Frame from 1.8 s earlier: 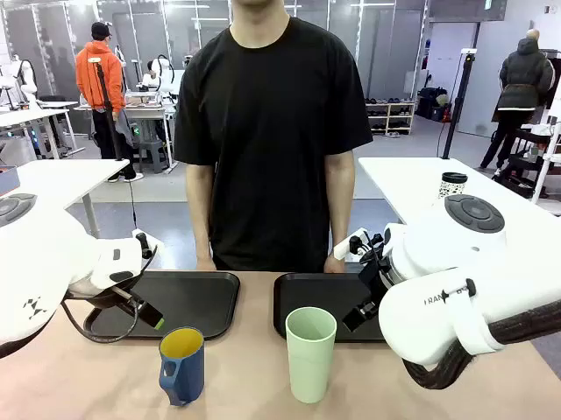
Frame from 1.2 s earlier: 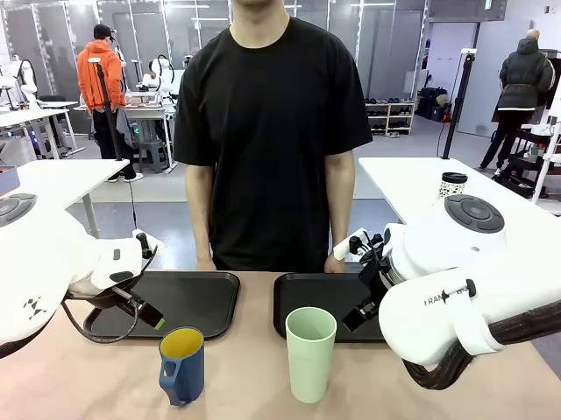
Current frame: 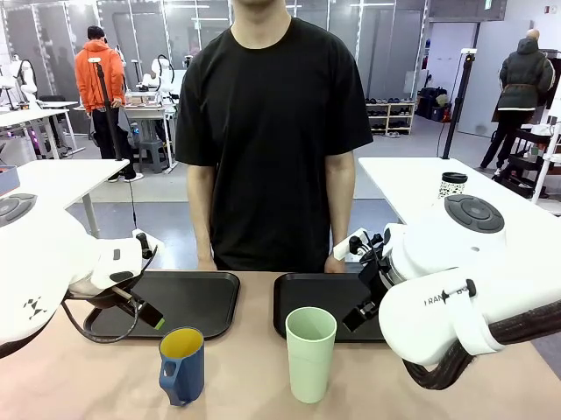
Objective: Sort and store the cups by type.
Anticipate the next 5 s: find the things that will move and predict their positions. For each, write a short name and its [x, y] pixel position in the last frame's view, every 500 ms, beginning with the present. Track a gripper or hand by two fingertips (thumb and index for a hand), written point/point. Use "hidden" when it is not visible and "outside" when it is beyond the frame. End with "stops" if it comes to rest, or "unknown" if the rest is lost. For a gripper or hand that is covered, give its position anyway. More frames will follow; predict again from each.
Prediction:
hand on the left: [216, 280]/[209, 291] [215, 280]/[209, 291] [215, 280]/[209, 291] [214, 280]/[208, 291] [214, 280]/[208, 291] [215, 280]/[208, 291] [215, 280]/[209, 291] [214, 280]/[208, 291] [211, 280]/[205, 291] [204, 280]/[198, 291] [197, 280]/[190, 291]
hand on the right: [325, 278]/[331, 290] [325, 278]/[331, 290] [324, 278]/[331, 290] [324, 278]/[330, 289] [323, 277]/[329, 289] [322, 277]/[328, 288] [321, 276]/[327, 287] [318, 274]/[325, 284] [308, 261]/[317, 274] [291, 239]/[306, 260] [273, 216]/[295, 247]
robot's left gripper: [159, 324]/[131, 304] [159, 307]/[129, 291] [163, 257]/[127, 245] [162, 258]/[126, 246] [160, 258]/[124, 247] [138, 279]/[106, 269] [127, 281]/[95, 276] stops
robot's right gripper: [378, 303]/[349, 325] [380, 284]/[349, 305] [390, 237]/[351, 259] [395, 235]/[355, 257] [397, 235]/[356, 255] [424, 245]/[386, 256] [442, 254]/[405, 262] stops

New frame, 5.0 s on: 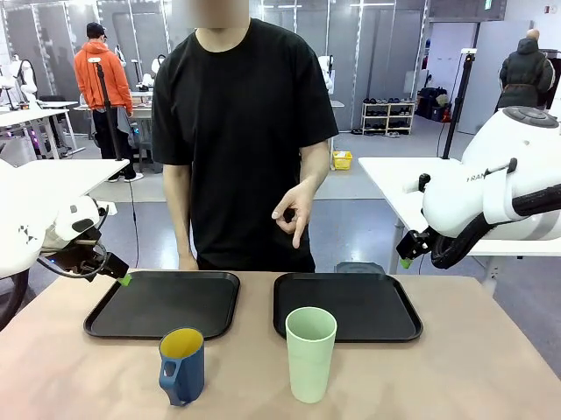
hand on the left: [197, 280]/[190, 291] [202, 280]/[195, 291] [207, 280]/[201, 291] [212, 280]/[206, 291] stops
hand on the right: [273, 216]/[295, 247] [276, 221]/[297, 253] [279, 227]/[298, 259] [282, 232]/[299, 265] [281, 230]/[297, 263] [279, 229]/[295, 262] stops
robot's right gripper: [441, 258]/[404, 264] [441, 258]/[404, 265] [445, 252]/[428, 278] [432, 241]/[435, 275] [418, 258]/[430, 292] [418, 259]/[430, 292] [413, 288]/[427, 320] [392, 318]/[407, 354] [370, 310]/[382, 348] [371, 314]/[382, 350] [365, 308]/[377, 344]

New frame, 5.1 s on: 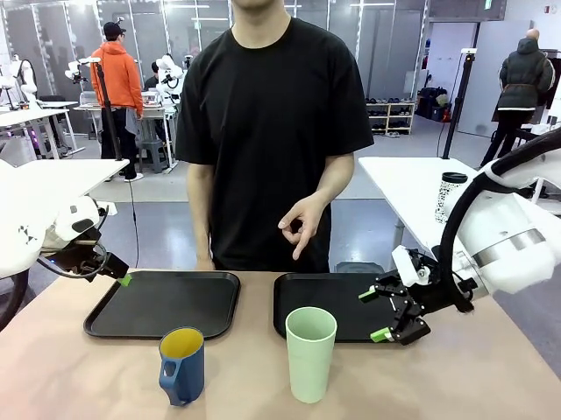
robot's right gripper: [362, 304]/[373, 339] [355, 291]/[363, 324] [361, 275]/[370, 305] [365, 287]/[379, 316] [365, 292]/[381, 321] [347, 309]/[367, 338] [335, 321]/[353, 351] [325, 327]/[341, 358] [319, 330]/[336, 363] [314, 334]/[332, 367] [306, 340]/[325, 373]

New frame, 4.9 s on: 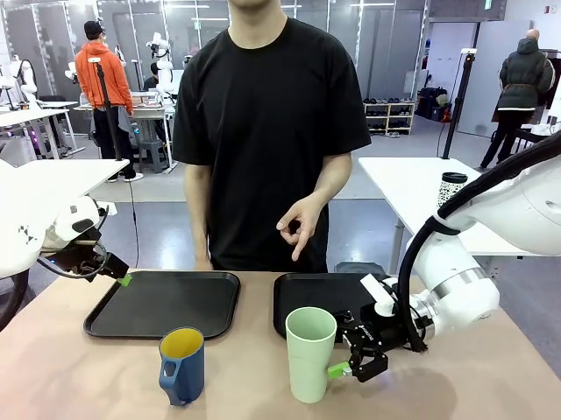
light green tall cup: [310, 354] [310, 354] [310, 354] [309, 352] [308, 351] [319, 347] [338, 339] [344, 336] stops
hand on the right: [278, 228]/[294, 260] [279, 228]/[295, 260] [280, 228]/[295, 260] [283, 231]/[289, 251] [301, 250]/[303, 261] [325, 276]/[331, 287] [323, 276]/[329, 287] [322, 276]/[328, 287] [315, 264]/[324, 280] [305, 245]/[320, 268] [295, 226]/[316, 256]
robot's right gripper: [308, 339]/[327, 372] [300, 339]/[319, 372] [295, 344]/[315, 377] [291, 347]/[311, 378] [291, 349]/[308, 377] [300, 344]/[318, 373] [321, 334]/[342, 365] [325, 333]/[346, 364] stops

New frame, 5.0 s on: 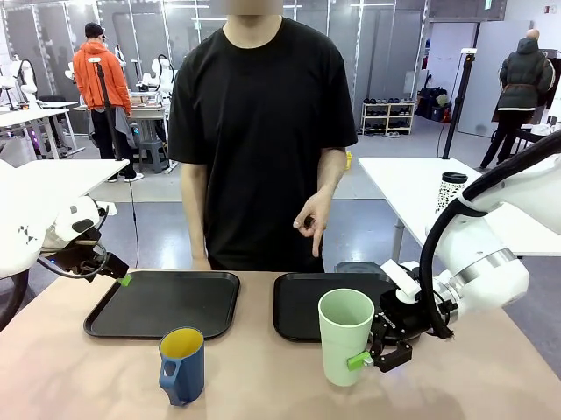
light green tall cup: [345, 336] [349, 322] [354, 307] [359, 288] [363, 257] [359, 257] [355, 267] [352, 273] [348, 279] stops
hand on the right: [295, 226]/[316, 256] [292, 226]/[311, 257] [288, 226]/[307, 257] [285, 227]/[304, 258] [288, 230]/[305, 262] [288, 230]/[305, 262] [288, 229]/[306, 261] [288, 228]/[305, 260] [288, 228]/[305, 259] [306, 254]/[317, 273] [320, 272]/[326, 283]
robot's right gripper: [325, 333]/[346, 364] [325, 333]/[346, 364] [326, 330]/[346, 360] [343, 284]/[358, 310] [348, 253]/[357, 273] [347, 253]/[354, 272] [343, 266]/[348, 283] [339, 273]/[342, 290] [338, 279]/[341, 297] [339, 278]/[342, 297] [351, 278]/[354, 297]

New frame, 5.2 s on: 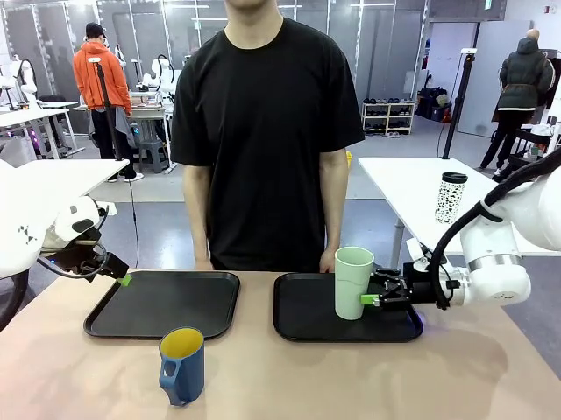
hand on the left: [212, 280]/[206, 291] [213, 280]/[207, 291] [213, 280]/[207, 291] [213, 280]/[207, 291] [204, 202]/[195, 205] [193, 104]/[179, 96] [206, 213]/[183, 238] [217, 244]/[193, 277] [219, 250]/[192, 283] [219, 256]/[190, 290] [220, 259]/[190, 292]
hand on the right: [321, 273]/[327, 284] [321, 274]/[327, 285] [321, 274]/[327, 285] [322, 275]/[328, 286] [321, 274]/[327, 284] [320, 272]/[327, 282] [314, 269]/[322, 275] [314, 267]/[321, 272] [318, 269]/[324, 277] [323, 272]/[330, 281] [327, 272]/[334, 282]
robot's left gripper: [126, 282]/[95, 277] [126, 282]/[95, 277] [126, 282]/[95, 277] [126, 282]/[95, 277] [126, 282]/[95, 277] [126, 282]/[95, 277] [126, 282]/[95, 277] [126, 282]/[95, 277] [126, 282]/[95, 277] [90, 283]/[71, 263] [63, 308]/[64, 279]
robot's right gripper: [359, 281]/[361, 299] [374, 292]/[377, 309] [389, 295]/[390, 314] [386, 296]/[388, 314] [386, 296]/[388, 314] [413, 293]/[414, 320] [444, 298]/[446, 332] stops

